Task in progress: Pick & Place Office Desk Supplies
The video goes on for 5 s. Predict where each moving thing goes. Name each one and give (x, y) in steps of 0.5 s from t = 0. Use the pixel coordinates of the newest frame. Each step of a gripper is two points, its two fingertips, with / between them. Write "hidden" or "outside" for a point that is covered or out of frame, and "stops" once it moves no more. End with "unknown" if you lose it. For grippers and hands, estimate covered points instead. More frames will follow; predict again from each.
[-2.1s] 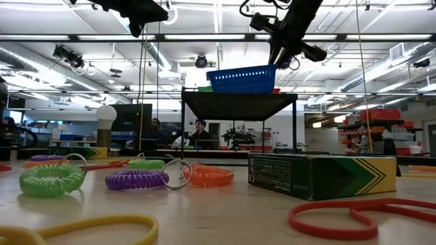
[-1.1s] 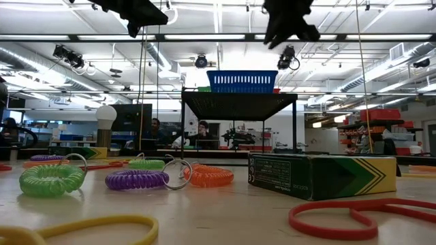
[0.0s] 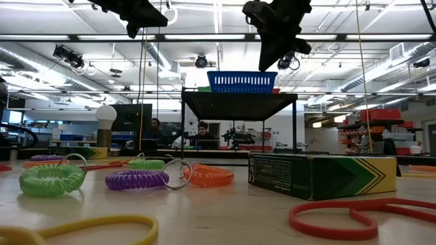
robot's left gripper: (167, 24)/(168, 21) (167, 24)/(168, 21) (168, 26)/(169, 23) (169, 28)/(170, 25) (169, 28)/(170, 26) (177, 37)/(178, 35) (194, 13)/(194, 12) (185, 5)/(185, 5) (170, 31)/(171, 28) (95, 126)/(94, 115) (68, 151)/(52, 145)
robot's right gripper: (261, 71)/(262, 71) (268, 69)/(268, 70) (269, 65)/(269, 65) (270, 69)/(270, 69) (272, 76)/(272, 77) (279, 47)/(279, 47) (293, 40)/(293, 41) (327, 52)/(327, 53) (343, 66)/(342, 66) stops

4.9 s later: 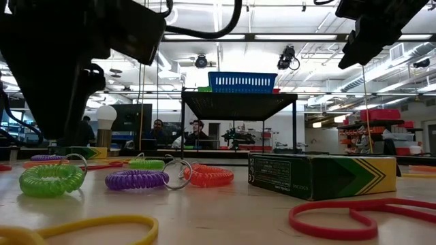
green coil keychain: (52, 180) (61, 178) (111, 112) (200, 45) (297, 79) (301, 67) (300, 50) (289, 43) (279, 50) (269, 56) (263, 60)
purple coil keychain: (141, 179) (141, 179) (153, 178) (160, 178) stops
robot's left gripper: (65, 146)/(53, 139) (68, 187)/(53, 192) (98, 128)/(97, 128) (193, 52)/(194, 50) (283, 79)/(285, 77) (287, 70)/(289, 68) (282, 55)/(285, 52) (234, 32)/(239, 21) (235, 17)/(235, 16) (205, 23)/(205, 23) (178, 33)/(178, 33)
robot's right gripper: (341, 67)/(341, 67) (341, 67)/(341, 67) (341, 67)/(340, 67) (327, 54)/(326, 57) (345, 55)/(338, 70) (327, 46)/(320, 64) (307, 53)/(306, 57) (293, 38)/(293, 40) (285, 23)/(284, 25) (262, 36)/(262, 37) (254, 80)/(255, 81)

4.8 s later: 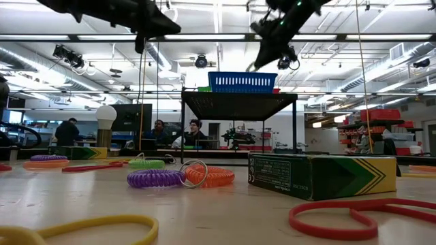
robot's left gripper: (180, 30)/(180, 29) (179, 42)/(180, 42) (179, 46)/(179, 45) (180, 47)/(180, 47) (181, 51)/(181, 50) (187, 62)/(188, 61) (159, 68)/(159, 68) (139, 95)/(139, 94) (110, 99)/(112, 94) (97, 124)/(93, 119) (51, 153)/(37, 152)
robot's right gripper: (255, 67)/(256, 68) (253, 93)/(254, 93) (250, 93)/(255, 96) (257, 61)/(258, 62) (286, 46)/(286, 46) (336, 70)/(335, 70) (330, 71)/(330, 71) (305, 59)/(305, 59) (295, 50)/(295, 51) (300, 58)/(300, 59) (300, 59)/(300, 60)

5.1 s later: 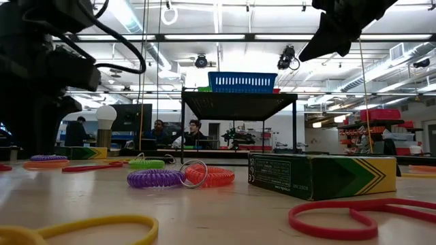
red rubber band: (4, 167) (4, 167) (4, 167) (48, 109) (124, 20) (198, 17) (236, 48) (237, 54) (238, 61) (239, 67) (238, 72)
robot's left gripper: (48, 155)/(34, 154) (14, 161)/outside outside (49, 94)/(48, 94) (134, 11)/(134, 11) (202, 7)/(202, 7) (235, 38)/(235, 38) (241, 65)/(242, 64) (241, 66)/(243, 65) (241, 57)/(242, 57) (236, 66)/(237, 67)
robot's right gripper: (300, 59)/(300, 60) (300, 59)/(300, 60) (300, 59)/(300, 60) (299, 60)/(300, 60) (298, 63)/(298, 63) (297, 63)/(297, 64) (297, 63)/(297, 64) (297, 63)/(297, 64) (297, 63)/(297, 64) (297, 63)/(297, 64) (287, 50)/(287, 50)

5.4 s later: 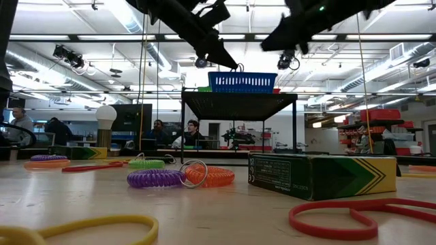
robot's left gripper: (237, 65)/(237, 66) (238, 64)/(238, 65) (236, 64)/(237, 66) (224, 40)/(224, 38) (216, 42)/(217, 39) (211, 27)/(211, 24) (189, 54)/(189, 53) (150, 78)/(150, 78) (142, 90)/(142, 90) (142, 94)/(142, 94) (140, 101)/(140, 101)
robot's right gripper: (260, 47)/(261, 50) (241, 61)/(242, 63) (242, 67)/(242, 67) (245, 72)/(245, 72) (246, 73)/(246, 73) (244, 70)/(247, 72) (249, 53)/(250, 54) (256, 37)/(256, 37) (280, 32)/(280, 33) (344, 55)/(344, 55) outside

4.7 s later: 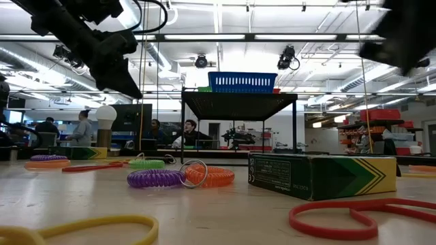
red rubber band: hidden hidden hidden hidden hidden (316, 54) hidden (236, 37) (230, 56) (230, 71) (231, 73)
robot's right gripper: (414, 77)/(411, 80) outside outside outside outside (323, 9)/(323, 9) outside (234, 17)/(234, 17) (229, 38)/(229, 38) (230, 57)/(230, 57) (235, 61)/(235, 61)

